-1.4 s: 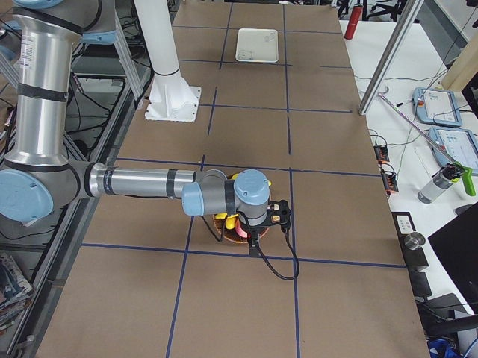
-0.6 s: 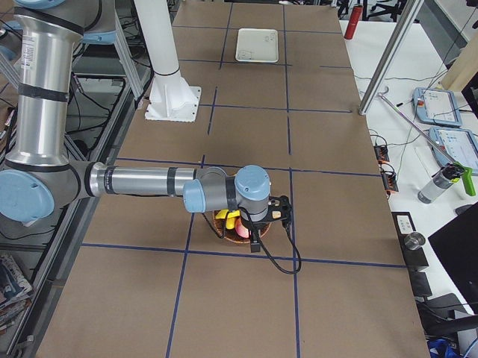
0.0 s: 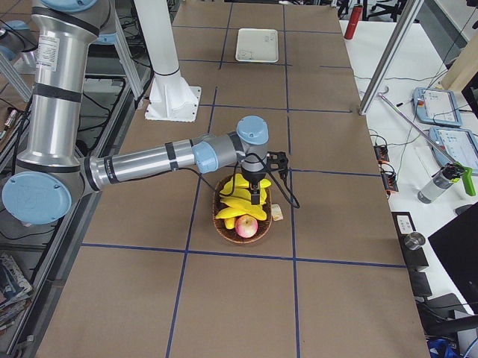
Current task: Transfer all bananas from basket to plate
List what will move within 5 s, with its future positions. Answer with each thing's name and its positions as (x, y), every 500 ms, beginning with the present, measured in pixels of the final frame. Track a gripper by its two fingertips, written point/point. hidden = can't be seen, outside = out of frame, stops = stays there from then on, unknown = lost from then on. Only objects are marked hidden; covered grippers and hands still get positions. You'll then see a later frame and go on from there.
yellow banana: (245, 207) (245, 206) (245, 206) (245, 206) (249, 188) (254, 169) (266, 135) (271, 110) (270, 93) (269, 76) (268, 70)
robot's left gripper: outside outside outside outside outside outside outside outside (277, 13)/(277, 15) (275, 33)/(280, 34) (271, 50)/(281, 50)
robot's right gripper: (253, 181)/(255, 202) (241, 185)/(241, 205) (235, 196)/(235, 215) (235, 200)/(235, 209) (239, 186)/(239, 195) (246, 159)/(246, 169) (259, 125)/(260, 134) (264, 95)/(264, 104) (260, 75)/(260, 83) (255, 65)/(255, 73) (255, 59)/(254, 67)

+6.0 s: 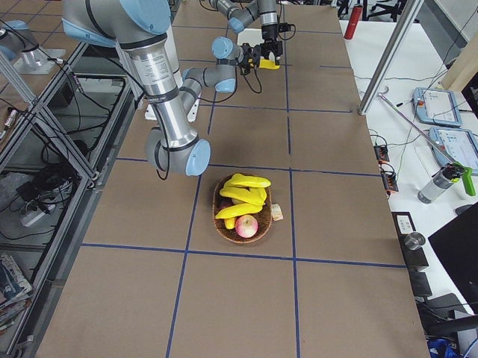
yellow banana: (267, 64) (268, 63) (270, 60) (272, 52) (272, 42) (266, 32) stops
robot's left gripper: (267, 65)/(276, 65) (270, 66)/(274, 66) (273, 63)/(277, 63) (277, 53)/(281, 54) (277, 40)/(279, 41) (270, 32)/(272, 34) (270, 28)/(272, 30) (269, 28)/(271, 30) (266, 26)/(270, 30) (269, 18)/(272, 21) (274, 17)/(276, 20)
robot's right gripper: (253, 58)/(252, 66) (252, 58)/(252, 66) (254, 54)/(253, 71) (263, 64)/(261, 82) (270, 85)/(268, 101) (276, 103)/(277, 117) (277, 111)/(281, 125) (277, 112)/(281, 125) (276, 111)/(280, 125) (266, 127)/(268, 142) (251, 158)/(253, 174)

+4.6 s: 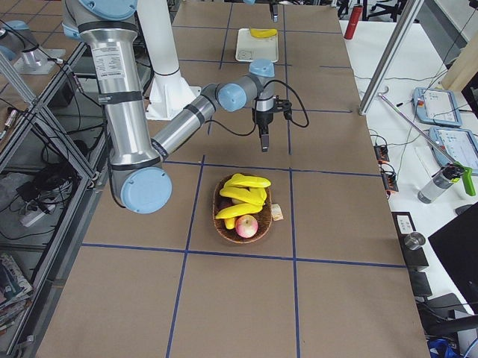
yellow banana: (247, 182) (247, 182) (247, 182) (247, 181) (245, 170) (243, 155) (254, 123) (264, 98) (267, 88) (267, 82) (267, 79)
robot's left gripper: (271, 18)/(274, 21) (274, 17)/(276, 20) (274, 17)/(276, 20) (274, 17)/(276, 20) (274, 17)/(276, 20) (274, 17)/(276, 20) (279, 21)/(283, 23) (282, 33)/(288, 34) (279, 49)/(286, 48) (272, 64)/(279, 62) (266, 72)/(271, 71)
robot's right gripper: (262, 135)/(265, 149) (248, 161)/(250, 177) (240, 171)/(242, 185) (239, 176)/(241, 188) (239, 176)/(240, 182) (237, 152)/(238, 159) (248, 120)/(249, 127) (259, 93)/(259, 100) (259, 83)/(259, 91) (259, 77)/(259, 84) (258, 74)/(258, 81)

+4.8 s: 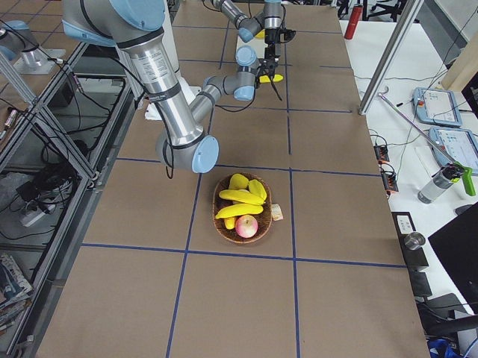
yellow banana: (267, 79) (267, 78) (267, 77) (267, 77) (267, 76) (268, 75) (273, 71) (280, 61) (280, 50) (270, 41) (266, 39)
robot's left gripper: (268, 68)/(275, 67) (264, 75)/(270, 74) (264, 77)/(270, 76) (266, 79)/(269, 79) (266, 79)/(269, 79) (267, 78)/(270, 77) (271, 74)/(274, 74) (283, 62)/(286, 62) (283, 45)/(287, 46) (269, 38)/(272, 40) (264, 35)/(266, 37)
robot's right gripper: (259, 75)/(258, 82) (258, 74)/(258, 81) (258, 73)/(257, 80) (258, 73)/(257, 80) (258, 73)/(257, 80) (258, 67)/(257, 84) (258, 65)/(258, 83) (262, 72)/(260, 89) (269, 85)/(267, 100) (277, 101)/(278, 115) (279, 107)/(281, 121)

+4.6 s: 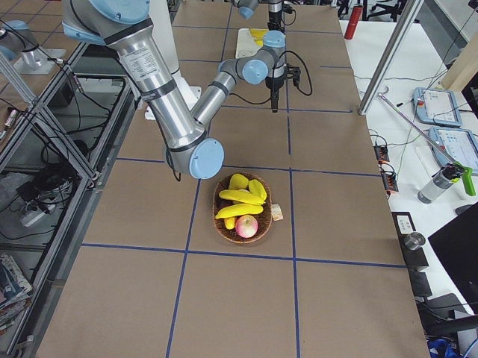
robot's left gripper: (266, 37)/(269, 39) (264, 34)/(267, 37) (265, 32)/(268, 35) (267, 26)/(272, 32) (269, 20)/(275, 26) (271, 17)/(276, 22) stops
robot's right gripper: (278, 104)/(280, 118) (279, 107)/(281, 121) (279, 107)/(281, 121) (279, 107)/(281, 121) (278, 112)/(280, 126) (261, 142)/(265, 156) (245, 167)/(245, 184) (237, 174)/(233, 191) (233, 181)/(228, 197) (232, 187)/(227, 200) (233, 188)/(229, 199)

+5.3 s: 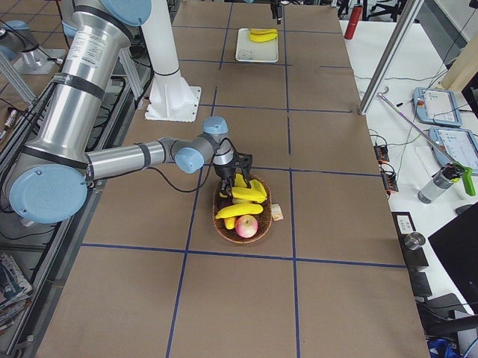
yellow banana: (244, 194) (247, 179) (253, 158) (265, 123) (271, 102) (273, 88) (273, 79) (272, 77) stops
robot's left gripper: (273, 18)/(277, 23) (273, 17)/(277, 22) (272, 20)/(277, 24) (274, 33)/(279, 37) (274, 48)/(278, 51) (274, 53)/(278, 55) (273, 60)/(277, 61) (273, 67)/(278, 67) (271, 72)/(278, 73) (271, 76)/(276, 77) (273, 77)/(275, 77)
robot's right gripper: (233, 189)/(230, 197) (234, 178)/(232, 185) (242, 143)/(240, 152) (259, 115)/(259, 123) (259, 96)/(259, 104) (261, 83)/(261, 91) (260, 75)/(260, 82) (259, 72)/(259, 80) stops

